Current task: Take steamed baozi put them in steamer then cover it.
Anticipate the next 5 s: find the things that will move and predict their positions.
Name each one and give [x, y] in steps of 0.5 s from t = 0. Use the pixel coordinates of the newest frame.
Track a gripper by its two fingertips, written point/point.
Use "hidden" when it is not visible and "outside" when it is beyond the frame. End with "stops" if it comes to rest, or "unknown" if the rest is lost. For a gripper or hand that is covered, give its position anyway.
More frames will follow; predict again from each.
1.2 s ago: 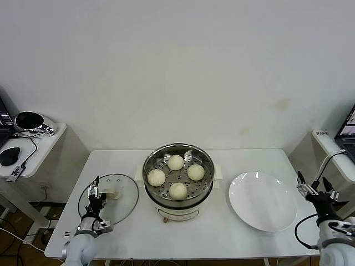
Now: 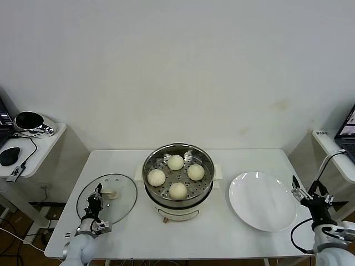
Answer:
glass lid with cream handle: [107, 199] [96, 196] [88, 187] [95, 172] [125, 162] [161, 160] [183, 165] [181, 168] [179, 171] stops
left gripper: [100, 183]/[102, 193] [87, 180]/[90, 190] [76, 170]/[80, 180] [80, 152]/[84, 163] [112, 142]/[115, 153] [150, 138]/[151, 150] [173, 142]/[175, 154] [173, 146]/[174, 157] [172, 148]/[173, 159] stops
right gripper: [293, 175]/[318, 181] [289, 173]/[313, 179] [285, 173]/[309, 178] [283, 178]/[307, 183] [284, 182]/[310, 188] [287, 185]/[313, 192] stops

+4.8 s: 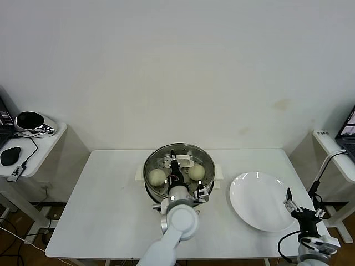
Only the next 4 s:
left gripper: [172, 150]/[174, 161] [172, 150]/[174, 161] [171, 150]/[173, 163] [170, 149]/[172, 164] [171, 149]/[172, 168] [168, 148]/[172, 169] [135, 154]/[152, 169] [104, 178]/[128, 186] [91, 201]/[116, 204]
right gripper: [288, 187]/[314, 193] [289, 187]/[314, 193] [289, 187]/[314, 193] [289, 187]/[314, 193] [289, 188]/[314, 193] [287, 188]/[312, 194] [272, 193]/[298, 196] [253, 204]/[278, 204] [242, 212]/[266, 211]

